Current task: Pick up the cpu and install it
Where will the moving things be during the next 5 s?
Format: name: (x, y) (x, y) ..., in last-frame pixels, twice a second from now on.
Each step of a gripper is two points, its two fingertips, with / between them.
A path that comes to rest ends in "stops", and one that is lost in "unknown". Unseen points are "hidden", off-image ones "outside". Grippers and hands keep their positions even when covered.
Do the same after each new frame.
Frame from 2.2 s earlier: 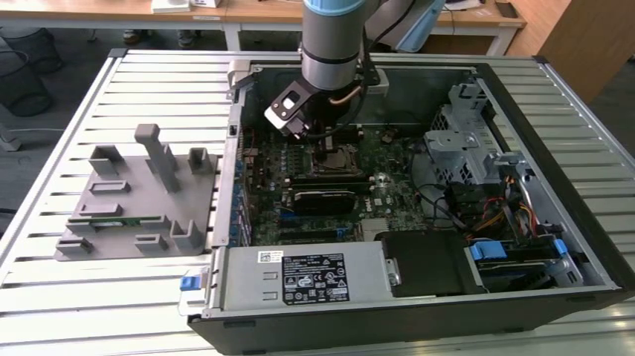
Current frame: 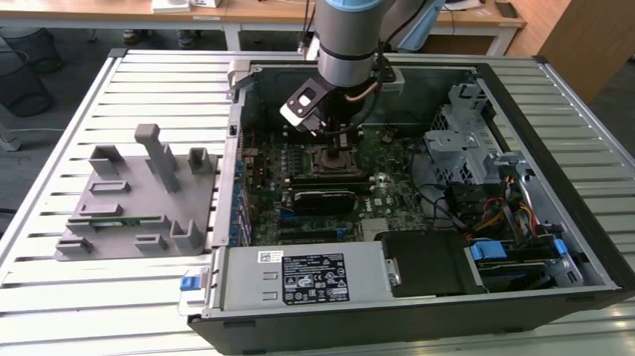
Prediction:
gripper: (332, 159)/(331, 158) (333, 159)/(333, 158) (334, 159)/(334, 158) (334, 157)/(334, 157) (334, 155)/(334, 154) (335, 151)/(335, 151) (335, 147)/(335, 147) (336, 142)/(336, 142) stops

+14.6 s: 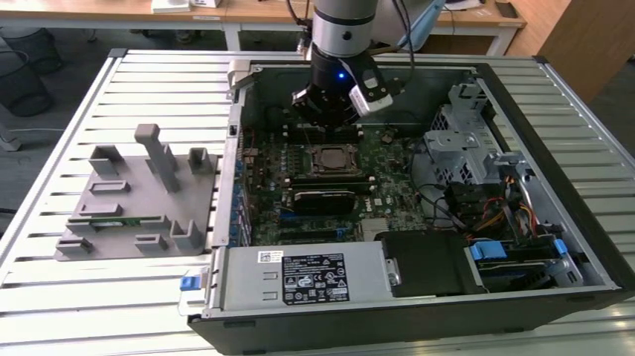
gripper: (327, 143)/(327, 143) (322, 142)/(322, 142) (317, 141)/(317, 141) (311, 141)/(311, 141) (302, 141)/(302, 141) (297, 141)/(297, 141) (297, 139)/(296, 139) (296, 137)/(295, 137) (295, 134)/(295, 134) stops

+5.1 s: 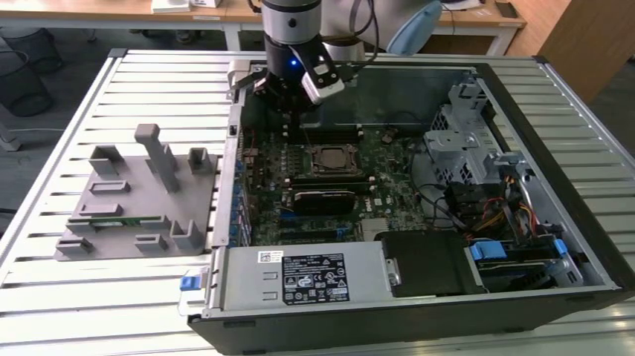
metal CPU socket lever: (307, 137) (307, 137) (311, 136) (316, 134) (325, 137) stops
gripper: (295, 129)/(295, 129) (296, 128)/(296, 128) (302, 128)/(302, 128) (310, 128)/(310, 128) (312, 126)/(311, 126) (314, 126)/(314, 127) (318, 128)/(317, 128) (319, 131)/(318, 131) (321, 132)/(320, 132) stops

